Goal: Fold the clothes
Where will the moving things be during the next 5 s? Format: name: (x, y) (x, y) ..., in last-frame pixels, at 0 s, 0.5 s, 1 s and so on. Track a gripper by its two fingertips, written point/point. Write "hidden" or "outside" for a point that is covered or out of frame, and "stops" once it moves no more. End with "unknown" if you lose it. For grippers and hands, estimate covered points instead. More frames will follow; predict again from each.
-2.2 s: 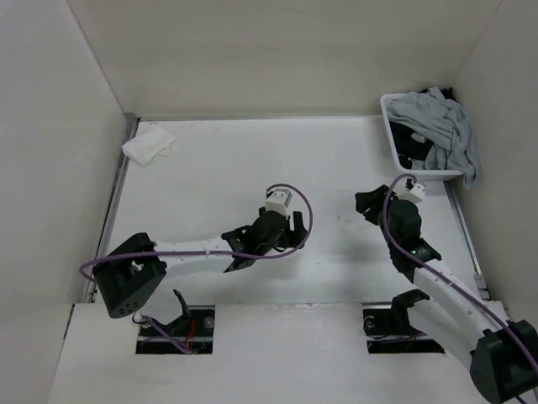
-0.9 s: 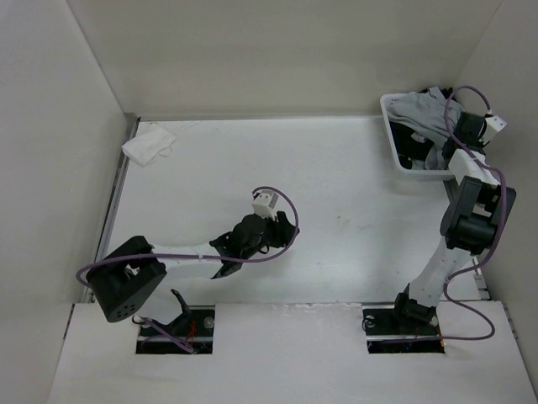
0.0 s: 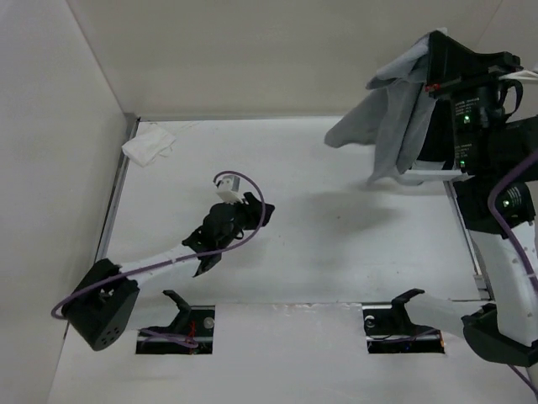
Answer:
grey tank top: (392, 114) (283, 204) (271, 190) (271, 190) (271, 190) (271, 190) (273, 192) (276, 194) (276, 194) (273, 189) (265, 204)
robot's left gripper: (262, 206)/(273, 206) (222, 204)/(231, 199) (225, 219)/(232, 216) (225, 225)/(233, 222) (219, 226)/(226, 223) (220, 226)/(227, 223) (231, 230)/(238, 227) (271, 252)/(281, 253) (291, 263)/(300, 264) (282, 229)/(284, 229) (167, 111)/(169, 111)
robot's right gripper: (436, 28)/(436, 28) (300, 85)/(300, 85) (321, 118)/(324, 120) (275, 246)/(280, 244) (268, 264)/(278, 256) (279, 268)/(280, 267) (286, 246)/(286, 246) (331, 208)/(331, 208) (330, 211)/(330, 211) (331, 207)/(331, 207) (377, 121)/(377, 121)

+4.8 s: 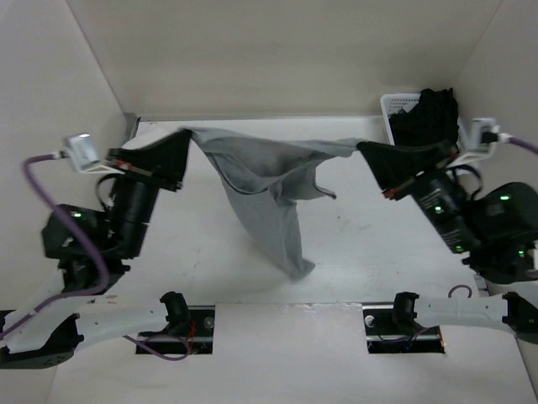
grey tank top: (271, 185) (259, 225) (274, 217) (274, 192) (274, 192) (274, 192) (274, 192) (274, 191) (275, 191) (277, 187) (282, 177)
robot's left gripper: (189, 127)/(191, 127) (160, 80)/(163, 79) (214, 115)/(216, 114) (211, 121)/(220, 117) (201, 214)/(206, 211) (191, 255)/(197, 249) (196, 256)/(200, 252) (198, 235)/(200, 234) (204, 236)/(206, 234) (208, 233)/(210, 232) (207, 230)/(209, 229)
robot's right gripper: (360, 137)/(360, 137) (363, 86)/(363, 86) (307, 80)/(307, 80) (330, 106)/(337, 108) (314, 213)/(314, 213) (331, 236)/(334, 237) (329, 239)/(333, 240) (331, 249)/(339, 252) (343, 260)/(351, 264) (341, 260)/(344, 262) (343, 248)/(343, 248)

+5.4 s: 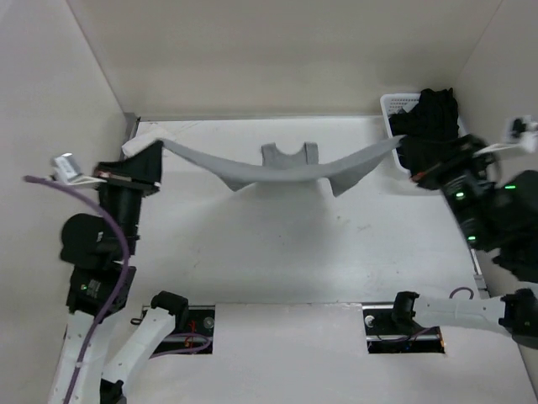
grey tank top: (286, 169) (273, 173) (270, 170) (268, 175) (265, 181) (260, 210) (256, 214) (258, 176) (262, 174) stops
robot's left gripper: (160, 140)/(161, 139) (96, 47)/(97, 46) (183, 74)/(185, 72) (152, 21)/(153, 19) (181, 144)/(182, 143) (174, 224)/(176, 223) (186, 198)/(187, 197) (198, 114)/(203, 108) (191, 199)/(196, 192) (192, 209)/(196, 201) (190, 206)/(192, 202)
robot's right gripper: (401, 135)/(401, 135) (459, 45)/(459, 45) (348, 26)/(348, 26) outside (345, 157)/(345, 157) (329, 262)/(329, 262) (330, 210)/(330, 210) (323, 115)/(326, 117) (321, 185)/(321, 185) (322, 217)/(330, 220) (318, 214)/(327, 219)

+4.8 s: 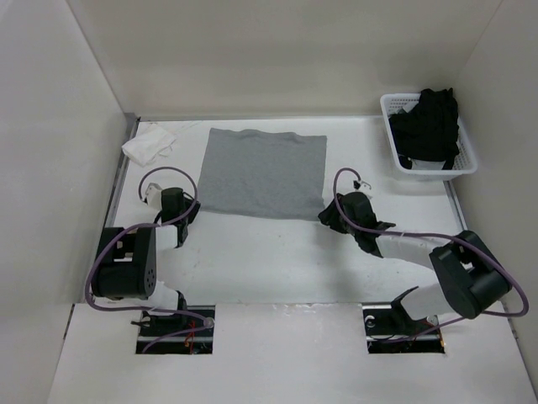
grey tank top: (262, 174) (262, 174) (262, 174) (261, 192) (259, 226) (261, 237) (264, 212) (266, 193) (266, 202) (267, 208) (268, 211)
robot's left gripper: (193, 206)/(196, 202) (190, 206)/(191, 204) (190, 205)/(191, 204) (186, 184)/(186, 183) (136, 166)/(136, 165) (185, 180)/(187, 178) (197, 147)/(198, 146) (197, 166)/(198, 165) (190, 182)/(191, 180) (190, 204)/(191, 203) (193, 198)/(194, 195)
robot's right gripper: (320, 214)/(328, 218) (318, 215)/(324, 220) (323, 216)/(323, 216) (328, 204)/(328, 204) (371, 185)/(371, 185) (332, 181)/(332, 181) (329, 147)/(329, 147) (336, 166)/(336, 166) (334, 201)/(334, 201) (340, 225)/(340, 225) (342, 221)/(344, 221)

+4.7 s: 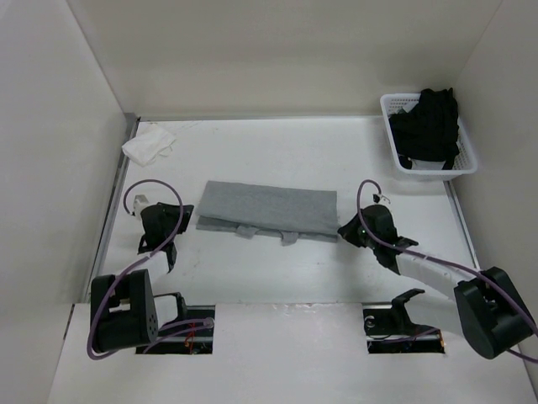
grey tank top: (268, 211) (268, 211) (268, 211) (268, 211) (268, 212) (270, 213) (294, 215) (291, 213) (286, 213) stops
robot's left gripper: (190, 208)/(191, 205) (224, 188)/(226, 186) (263, 220)/(266, 218) (253, 223)/(255, 221) (260, 213)/(263, 212) (262, 212)/(266, 211) (269, 215)/(272, 214) (255, 203)/(259, 201) (232, 200)/(236, 198) (265, 207)/(268, 205) (262, 224)/(266, 222)
robot's right gripper: (339, 230)/(339, 230) (332, 212)/(332, 212) (290, 224)/(290, 224) (303, 240)/(303, 240) (336, 214)/(345, 220) (328, 221)/(328, 221) (358, 205)/(358, 205) (308, 185)/(308, 185) (252, 205)/(261, 203) (280, 202)/(280, 202) (264, 197)/(264, 197)

